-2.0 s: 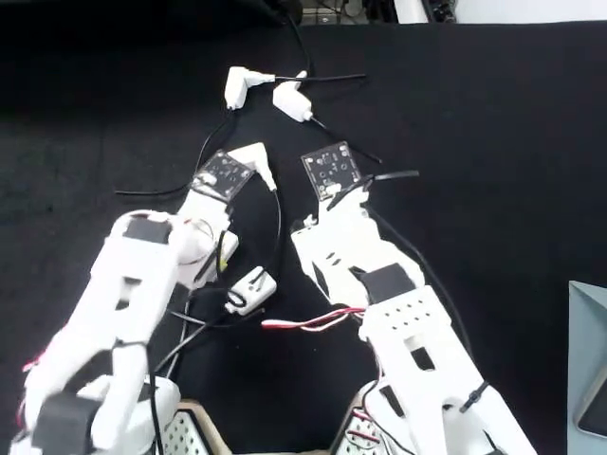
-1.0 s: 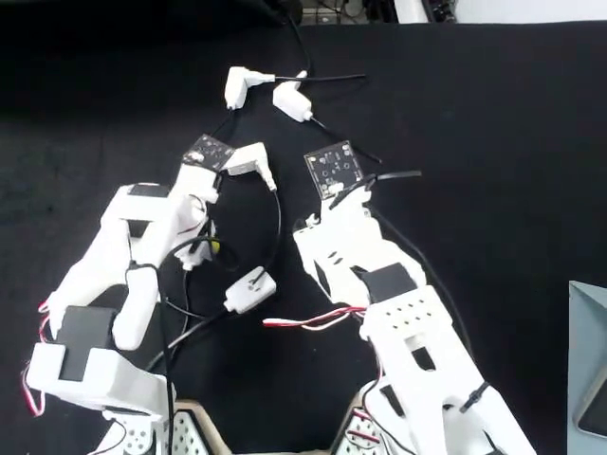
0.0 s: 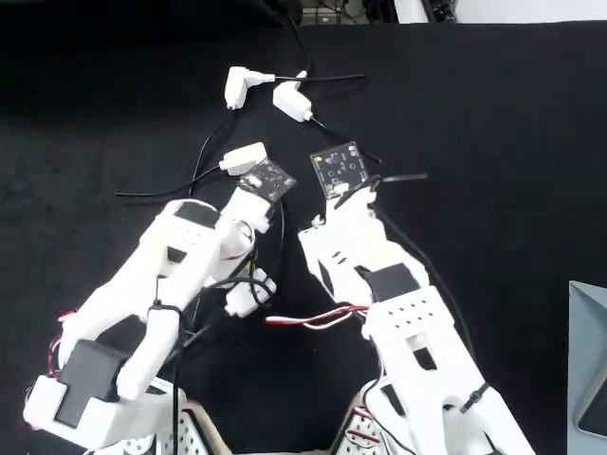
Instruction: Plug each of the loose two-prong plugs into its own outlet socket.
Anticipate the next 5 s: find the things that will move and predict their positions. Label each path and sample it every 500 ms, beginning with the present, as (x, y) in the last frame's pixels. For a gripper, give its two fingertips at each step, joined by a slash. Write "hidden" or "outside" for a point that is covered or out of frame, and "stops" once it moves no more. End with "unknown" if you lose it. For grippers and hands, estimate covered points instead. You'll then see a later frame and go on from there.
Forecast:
white outlet socket with black cord: hidden (212, 264) (231, 270) (238, 275) (237, 280) (229, 275) (215, 256) hidden hidden hidden (218, 247)
white two-prong plug with black cord: hidden (155, 322) (155, 322) hidden hidden hidden (148, 318) (145, 313) (143, 316) stops
left gripper: (226, 261)/(254, 275) (201, 245)/(230, 256) (211, 247)/(239, 259) (219, 259)/(246, 273) (226, 277)/(252, 295) (218, 271)/(245, 289) (203, 251)/(231, 266) (175, 209)/(203, 221) (149, 171)/(177, 182) (172, 202)/(199, 214) (197, 234)/(222, 248)
right gripper: (316, 246)/(325, 241) (316, 246)/(325, 241) (316, 246)/(325, 241) (321, 245)/(331, 239) (330, 242)/(340, 237) stops

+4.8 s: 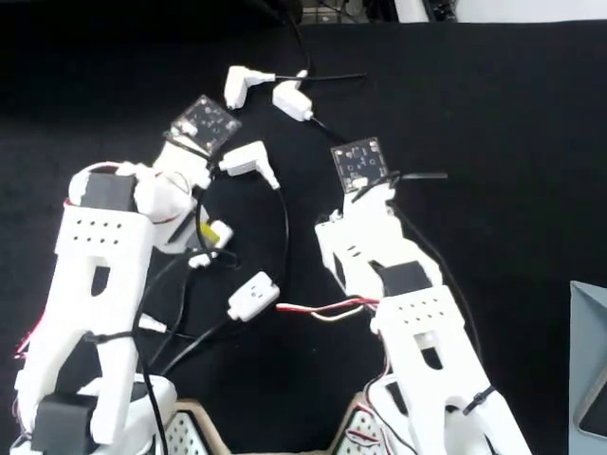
white outlet socket with black cord: (211, 243) (228, 253) (223, 258) (199, 236) (178, 233) (170, 233) (170, 234) (181, 243) (208, 262) (224, 274) (223, 274)
left gripper: (192, 227)/(217, 240) (205, 243)/(230, 260) (213, 252)/(242, 268) (193, 225)/(222, 236) (167, 209)/(198, 213) (157, 209)/(189, 209) (158, 219)/(190, 219) (172, 232)/(204, 235) (206, 248)/(236, 260) (213, 259)/(242, 274) (181, 263)/(210, 270)
right gripper: (334, 241)/(343, 236) (334, 241)/(343, 236) (334, 241)/(343, 236) (334, 241)/(343, 236) (334, 241)/(343, 236) (334, 241)/(343, 237) (334, 242)/(343, 237) (338, 242)/(347, 237) (348, 240)/(358, 236) (339, 243)/(348, 239) (299, 255)/(308, 249)

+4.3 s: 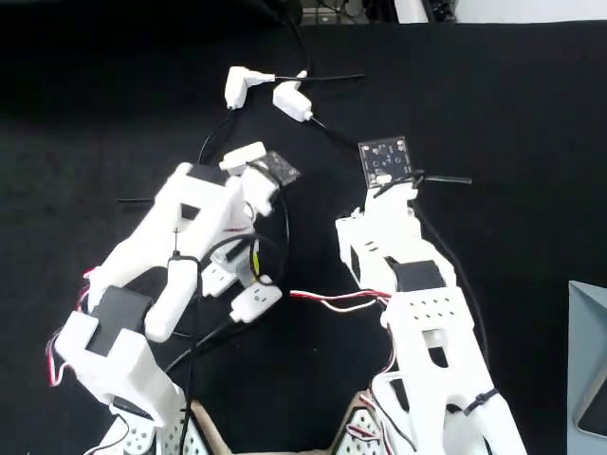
left gripper: (226, 258)/(255, 276) (194, 262)/(223, 272) (162, 265)/(191, 268) (130, 269)/(159, 264) (130, 269)/(159, 264) (130, 269)/(159, 264) (130, 269)/(159, 264) (130, 269)/(159, 264) (153, 272)/(181, 273) (182, 275)/(208, 284) (205, 271)/(230, 288)
right gripper: (355, 239)/(364, 235) (315, 250)/(324, 245) (274, 262)/(284, 255) (234, 273)/(244, 264) (233, 271)/(243, 263) (235, 276)/(244, 268) (236, 282)/(246, 273) (235, 283)/(244, 275) (259, 285)/(274, 273) (291, 286)/(312, 271) (297, 288)/(320, 272)

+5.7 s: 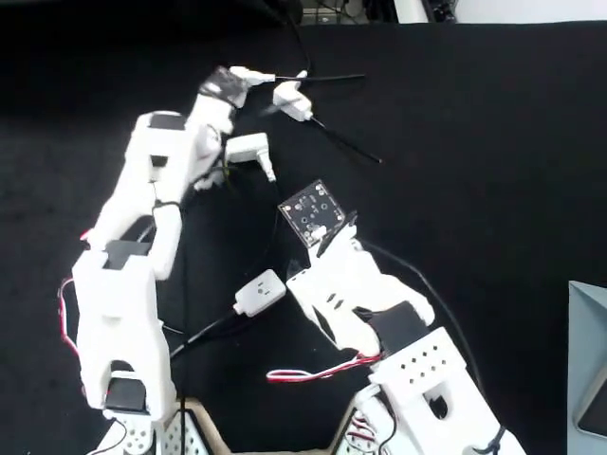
white outlet socket with black cord: (260, 293) (260, 293) (260, 293) (260, 293) (254, 291) (239, 285) (225, 277) (217, 273) (215, 273) (223, 276) (230, 278)
left gripper: (199, 166)/(226, 178) (189, 155)/(214, 163) (205, 198)/(230, 207) (238, 258)/(265, 272) (250, 283)/(278, 299) (232, 276)/(260, 288) (211, 262)/(239, 272) (190, 251)/(220, 249) (198, 264)/(231, 266) (210, 274)/(240, 286) (215, 278)/(243, 294)
right gripper: (297, 288)/(320, 272) (308, 279)/(331, 264) (324, 270)/(348, 258) (339, 264)/(363, 254) (345, 262)/(370, 252) stops

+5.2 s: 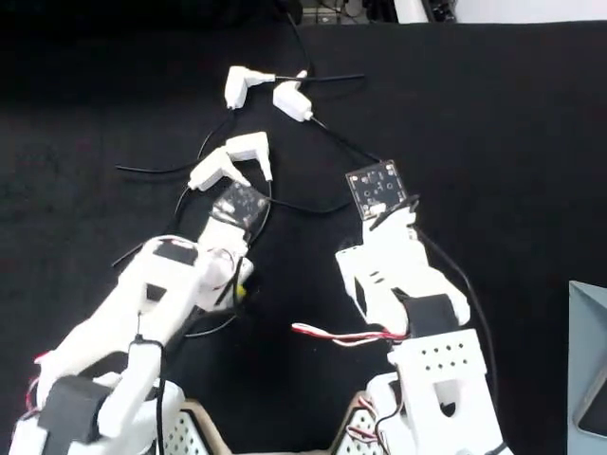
white outlet socket with black cord: (231, 278) (219, 266) (159, 239) (104, 240) (103, 254) stops
white two-prong plug with black cord: hidden hidden (130, 320) (128, 320) (130, 323) (130, 325) (130, 325) (130, 325) (121, 327) (178, 306) (234, 284)
left gripper: (216, 279)/(244, 296) (205, 266)/(232, 281) (149, 248)/(179, 256) (100, 258)/(131, 258) (100, 274)/(131, 274) stops
right gripper: (345, 262)/(370, 252) (345, 262)/(370, 252) (308, 278)/(332, 268) (245, 298)/(269, 289) (223, 311)/(244, 302) (234, 294)/(251, 287) (238, 287)/(255, 281) (230, 316)/(246, 309) (233, 317)/(240, 313) (293, 281)/(300, 278) (353, 246)/(360, 244)

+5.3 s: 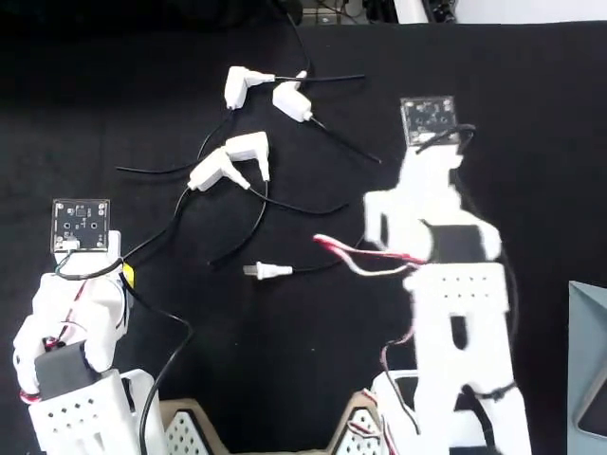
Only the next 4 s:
white outlet socket with black cord: (104, 254) (105, 255) (105, 256) (105, 257) (157, 275) (208, 294) (239, 305) stops
white two-prong plug with black cord: (268, 271) (274, 276) (279, 281) (285, 286) (311, 283) (337, 279) (356, 277) (364, 276) (372, 276)
left gripper: (101, 275)/(132, 275) (101, 276)/(132, 276) (102, 276)/(133, 276) (102, 277)/(134, 277) (150, 288)/(179, 296) (197, 300)/(224, 315) (217, 304)/(244, 321) (198, 295)/(227, 307) (179, 287)/(210, 292)
right gripper: (389, 225)/(396, 223) (370, 235)/(377, 234) (351, 245)/(358, 245) (332, 255)/(339, 256) (352, 244)/(359, 245) (373, 233)/(379, 233) (383, 232)/(389, 231) (376, 244)/(383, 244) (370, 257)/(376, 256)

